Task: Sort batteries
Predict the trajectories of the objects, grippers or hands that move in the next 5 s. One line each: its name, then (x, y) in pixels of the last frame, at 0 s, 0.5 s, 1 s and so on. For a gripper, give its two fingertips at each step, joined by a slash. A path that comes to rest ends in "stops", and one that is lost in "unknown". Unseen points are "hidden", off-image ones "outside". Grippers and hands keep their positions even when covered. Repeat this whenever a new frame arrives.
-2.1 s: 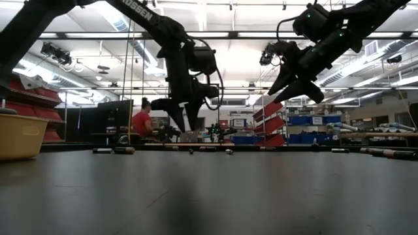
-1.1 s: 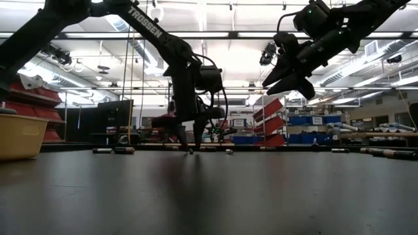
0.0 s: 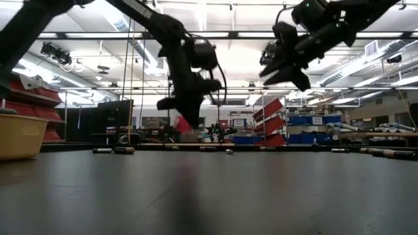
black and copper battery: (195, 128) (242, 63) (255, 40) (259, 30) (259, 30) hidden hidden hidden hidden hidden hidden
robot's left gripper: (194, 127)/(195, 127) (239, 66)/(240, 65) (256, 35)/(257, 33) (258, 31)/(259, 28) (252, 43)/(255, 39) (236, 58)/(241, 49) (224, 45)/(227, 36) (233, 30)/(235, 19) stops
robot's right gripper: (260, 75)/(263, 82) (251, 40)/(254, 49) (251, 28)/(252, 36) (249, 25)/(249, 27) (253, 30)/(253, 32) (310, 24)/(310, 26) outside outside outside outside outside

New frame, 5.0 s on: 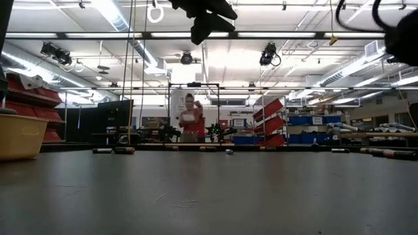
black and copper battery: (400, 155) (400, 155) (400, 155) (400, 155) (400, 156) (371, 152) (309, 112) (254, 28) (239, 2) (247, 4) (232, 4)
robot's left gripper: (233, 29)/(235, 18) (233, 29)/(235, 18) (236, 27)/(238, 16) (234, 29)/(237, 17) (235, 28)/(237, 16) (235, 29)/(238, 18) (232, 35)/(236, 24) (244, 20)/(248, 7) (245, 17)/(250, 5) (248, 11)/outside (247, 14)/(249, 9)
robot's right gripper: outside outside (388, 143)/(403, 143) (391, 148)/(407, 148) (397, 164)/(409, 163) (382, 158)/(384, 158) (301, 119)/(302, 120) (253, 23)/(254, 24) outside/(253, 1) outside/(243, 1) outside/(243, 8)

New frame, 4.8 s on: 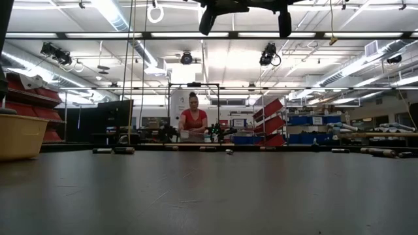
black and copper battery: (243, 3) (215, 5) (152, 29) (58, 72) hidden hidden hidden hidden hidden hidden hidden
robot's left gripper: (247, 11)/(249, 7) (229, 14)/(231, 9) (144, 45)/(144, 42) (27, 70)/(25, 65) outside (60, 99)/(60, 90) (151, 68)/(154, 58) (176, 65)/(178, 56) (182, 47)/(183, 38) (179, 52)/(181, 44) (180, 53)/(181, 44)
robot's right gripper: outside/(242, 0) outside/(249, 13) (262, 11)/(266, 24) (264, 16)/(268, 29) (264, 16)/(268, 29) (263, 19)/(268, 31) (285, 62)/(294, 71) (360, 99)/(367, 102) (353, 126)/(360, 128) (365, 129)/(372, 129) (380, 127)/(381, 127)

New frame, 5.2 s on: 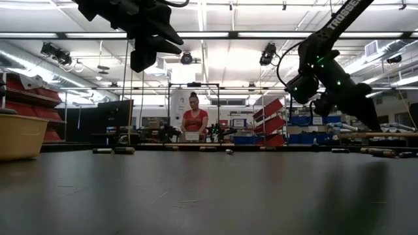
black and copper battery: (383, 154) (383, 154) (383, 154) (377, 154) (344, 153) (313, 152) (294, 151) (287, 151) stops
robot's left gripper: (180, 53)/(181, 44) (182, 50)/(184, 41) (182, 50)/(184, 41) (181, 50)/(183, 41) (181, 50)/(183, 41) (181, 49)/(183, 40) (182, 49)/(185, 40) (184, 48)/(186, 38) (186, 44)/(188, 35) stops
robot's right gripper: (380, 130)/(378, 131) (406, 137)/(395, 138) (400, 142)/(399, 145) (391, 154)/(394, 154) (355, 153)/(360, 154) (304, 131)/(307, 133) (282, 152)/(285, 152) (273, 142)/(274, 142) (280, 134)/(276, 135) (292, 148)/(287, 148) (294, 159)/(290, 159)

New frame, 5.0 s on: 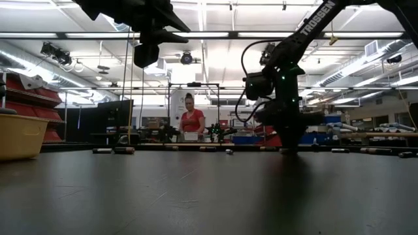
black and copper battery: (288, 151) (278, 138) (262, 147) (255, 151) (251, 150) (250, 150) (249, 151) (248, 151) (246, 151) stops
robot's left gripper: (187, 42)/(189, 32) (187, 43)/(189, 34) (189, 48)/(191, 40) (194, 38)/(196, 29) stops
robot's right gripper: (294, 159)/(290, 159) (280, 146)/(280, 146) (251, 87)/(251, 88) (252, 120)/(253, 122) (252, 141)/(250, 140) (249, 145)/(249, 145) (248, 154)/(248, 153) (249, 149)/(249, 149) (249, 140)/(249, 140) (251, 144)/(251, 146) (251, 158)/(250, 157)

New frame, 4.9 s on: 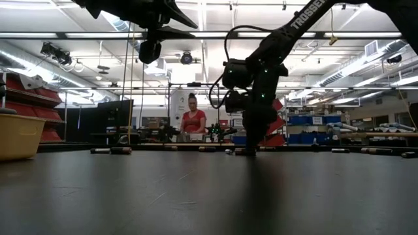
black and copper battery: (245, 152) (241, 153) (242, 152) (245, 151) (246, 151) (247, 151) (249, 148) (240, 84) (223, 18) (218, 11) (215, 17)
robot's left gripper: (194, 37)/(197, 28) (194, 37)/(197, 28) (194, 37)/(197, 28) (194, 37)/(197, 28) (194, 38)/(197, 29) (194, 38)/(197, 28) (194, 37)/(197, 28) (194, 36)/(197, 27) (201, 23)/(203, 13) (208, 21)/(210, 4) (214, 24)/(216, 7)
robot's right gripper: (249, 154)/(248, 154) (252, 160)/(253, 160) (246, 144)/(246, 144) (240, 140)/(241, 141) (236, 148)/(239, 149) (249, 157)/(249, 157) (248, 150)/(248, 150) (243, 90)/(243, 91) (225, 8)/(225, 9) (224, 11)/(224, 12) (220, 18)/(220, 20)

